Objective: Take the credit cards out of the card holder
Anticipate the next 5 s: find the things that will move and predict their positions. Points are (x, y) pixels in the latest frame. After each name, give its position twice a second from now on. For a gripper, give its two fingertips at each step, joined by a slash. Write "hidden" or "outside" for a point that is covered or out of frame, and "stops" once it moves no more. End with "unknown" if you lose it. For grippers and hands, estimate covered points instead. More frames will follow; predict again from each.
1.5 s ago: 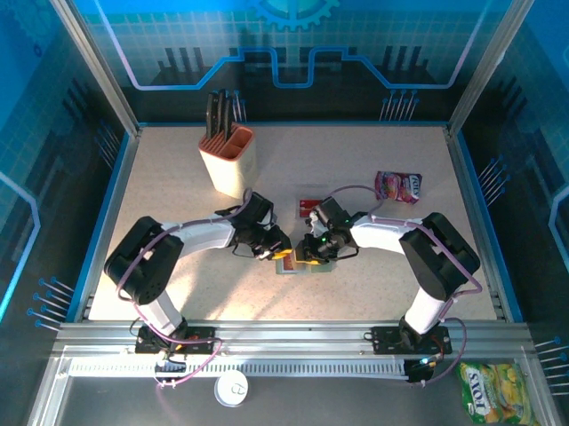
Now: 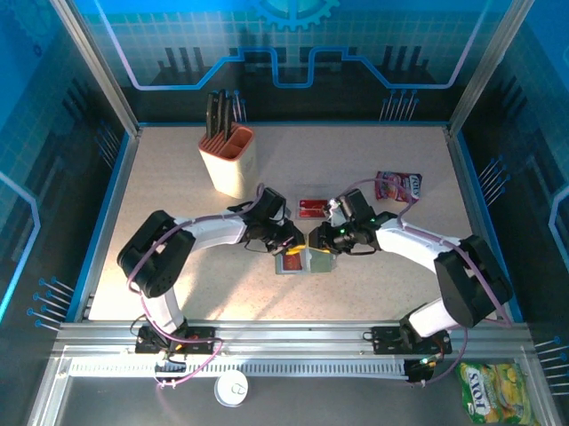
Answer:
robot's left gripper: (300, 249)/(304, 247) (309, 252)/(318, 246) (307, 252)/(318, 245) (304, 247)/(316, 240) (288, 249)/(296, 245) (283, 254)/(284, 254) (281, 256)/(281, 256) (280, 256)/(280, 256) (280, 257)/(280, 256) (283, 252)/(284, 252) (287, 258)/(288, 258)
robot's right gripper: (309, 245)/(315, 247) (321, 243)/(328, 245) (321, 242)/(328, 245) (318, 237)/(326, 240) (306, 248)/(313, 250) (296, 254)/(302, 256) (295, 256)/(301, 257) (295, 257)/(301, 258) (299, 255)/(305, 256) (300, 251)/(306, 253) (301, 251)/(308, 252)

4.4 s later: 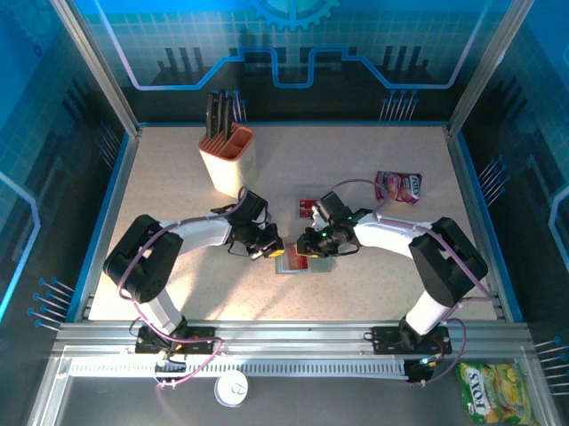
red credit card: (297, 256) (299, 256) (299, 256) (299, 256) (299, 255) (299, 254) (306, 247) (312, 236) (317, 221) (315, 200) (315, 201)
robot's right gripper: (299, 252)/(305, 253) (302, 250)/(308, 251) (301, 251)/(308, 253) (302, 250)/(309, 252) (303, 254)/(307, 256) (306, 253)/(308, 253) (312, 249)/(313, 249) (318, 233)/(318, 233) (322, 219)/(322, 218) (317, 195)/(317, 195) (317, 197)/(317, 196)

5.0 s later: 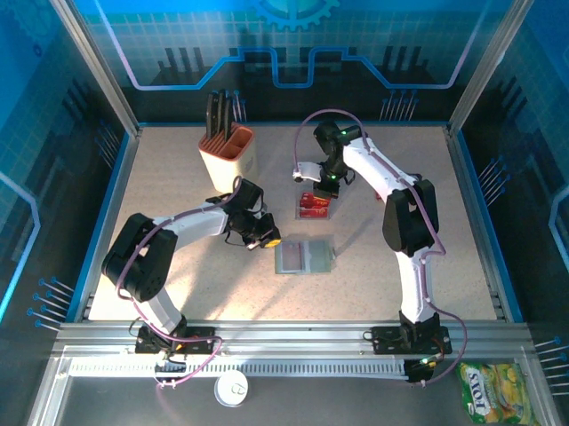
robot's left gripper: (278, 242)/(279, 241) (278, 242)/(279, 242) (276, 247)/(277, 247) (275, 256)/(275, 255) (275, 257)/(275, 257) (277, 259)/(277, 259) (275, 262)/(275, 262) (274, 262)/(275, 261) (274, 261)/(274, 261) (276, 255)/(280, 253) (284, 257)/(288, 255)
robot's right gripper: (317, 197)/(317, 196) (319, 201)/(320, 197) (312, 200)/(315, 197) (298, 218)/(302, 218) (290, 245)/(293, 245) (287, 252)/(292, 253) (286, 256)/(294, 258) (291, 258)/(299, 259) (294, 258)/(301, 259) (297, 258)/(304, 259) (298, 258)/(304, 259)

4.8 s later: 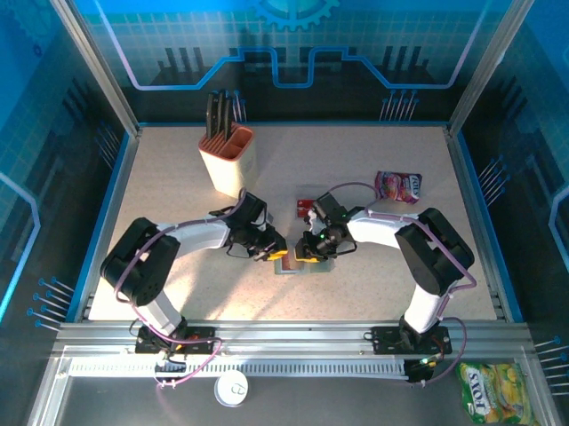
robot's left gripper: (282, 255)/(286, 252) (286, 257)/(290, 255) (289, 256)/(292, 254) (298, 251)/(302, 249) (312, 253)/(320, 248) (309, 254)/(318, 249) (294, 254)/(300, 250) (283, 255)/(284, 254) (281, 257)/(282, 257) stops
robot's right gripper: (298, 258)/(304, 260) (298, 258)/(304, 259) (298, 257)/(304, 258) (306, 245)/(312, 246) (323, 243)/(330, 245) (322, 245)/(329, 247) (306, 251)/(313, 253) (295, 253)/(301, 255) stops

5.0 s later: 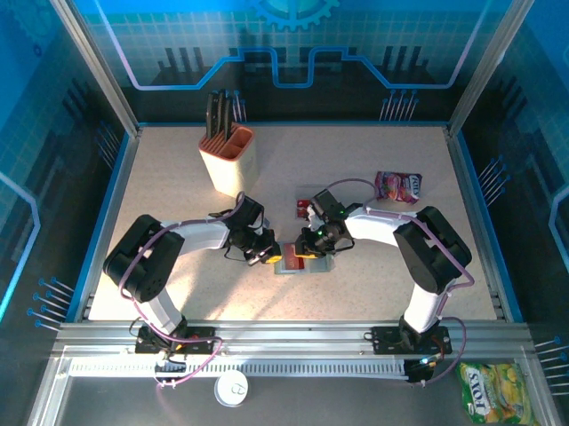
red credit card: (294, 256) (296, 256) (297, 256) (297, 256) (297, 256) (297, 256) (298, 255) (299, 253) (305, 250) (314, 236) (318, 211)
robot's right gripper: (297, 255)/(303, 256) (299, 253)/(304, 254) (299, 252)/(305, 253) (301, 253)/(307, 254) (300, 254)/(306, 256) (300, 255)/(305, 256) (300, 254)/(303, 255) (302, 251)/(304, 252) (311, 248)/(311, 248) (319, 234)/(320, 234) (324, 210)/(324, 209)

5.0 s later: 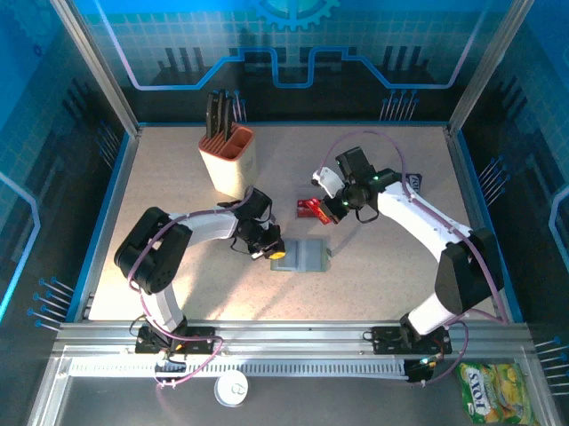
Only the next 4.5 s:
robot's left gripper: (283, 255)/(283, 255) (283, 256)/(283, 256) (282, 258)/(282, 258) (281, 258)/(281, 258) (280, 256)/(280, 256) (281, 251)/(281, 251) (274, 253)/(274, 252) (270, 258)/(270, 258) stops
robot's right gripper: (323, 209)/(324, 209) (317, 201)/(317, 200) (316, 195)/(316, 195) (318, 202)/(319, 199) (319, 196)/(320, 192) (318, 204)/(320, 204) (295, 223)/(297, 224) (282, 238)/(288, 239) (279, 249)/(287, 251) (280, 254)/(288, 256)

